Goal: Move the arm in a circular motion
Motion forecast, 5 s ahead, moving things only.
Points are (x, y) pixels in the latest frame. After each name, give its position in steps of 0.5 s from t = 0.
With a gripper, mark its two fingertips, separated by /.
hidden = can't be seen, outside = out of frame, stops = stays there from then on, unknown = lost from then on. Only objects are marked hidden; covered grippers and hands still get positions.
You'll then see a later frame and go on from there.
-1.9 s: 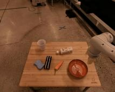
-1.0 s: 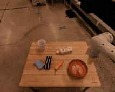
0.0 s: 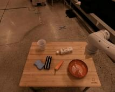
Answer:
robot's right gripper: (86, 61)/(84, 54) (86, 60)/(84, 53) (87, 59)/(85, 52) (88, 58)/(86, 51) (88, 57)/(86, 50) (88, 56)/(86, 49) (86, 54)/(84, 47) (84, 52)/(82, 46) (82, 51)/(79, 45) (79, 49)/(77, 43) (75, 48)/(72, 43)

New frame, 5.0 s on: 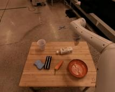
robot's right gripper: (75, 48)/(72, 43) (72, 47)/(69, 42) (67, 49)/(65, 44) (67, 53)/(64, 47) (65, 56)/(62, 50) (64, 60)/(62, 53) (65, 62)/(63, 55) (65, 63)/(63, 56) (68, 67)/(66, 59) (73, 65)/(71, 57) (76, 64)/(74, 56)

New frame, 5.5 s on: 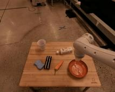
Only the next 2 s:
robot's right gripper: (77, 63)/(75, 55) (78, 61)/(76, 54) (79, 60)/(77, 53) (81, 59)/(79, 52) (82, 58)/(80, 51)

